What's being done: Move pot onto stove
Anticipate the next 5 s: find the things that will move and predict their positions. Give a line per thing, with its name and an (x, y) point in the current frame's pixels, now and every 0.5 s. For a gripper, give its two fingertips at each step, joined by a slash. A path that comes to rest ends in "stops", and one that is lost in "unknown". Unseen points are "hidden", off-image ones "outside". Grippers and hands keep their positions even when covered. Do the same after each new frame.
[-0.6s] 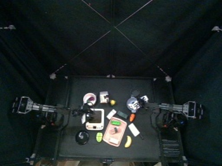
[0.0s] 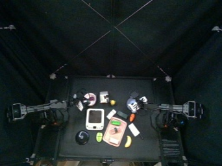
pink pot with eggplant: (90, 99) (90, 99) (90, 99) (90, 99) (89, 100) (88, 98) (89, 98) (89, 102) (90, 110) (91, 115) (93, 116)
robot's left gripper: (90, 100)/(92, 106) (87, 93)/(90, 99) (87, 92)/(91, 98) (87, 93)/(91, 98) (88, 94)/(90, 97) (87, 93)/(89, 95) (87, 92)/(89, 95) (87, 96)/(89, 98) (88, 104)/(89, 106) (91, 109)/(92, 112) (92, 110)/(94, 113)
robot's right gripper: (130, 105)/(135, 101) (126, 105)/(130, 101) (125, 108)/(127, 103) (125, 108)/(128, 103) (126, 108)/(128, 103) stops

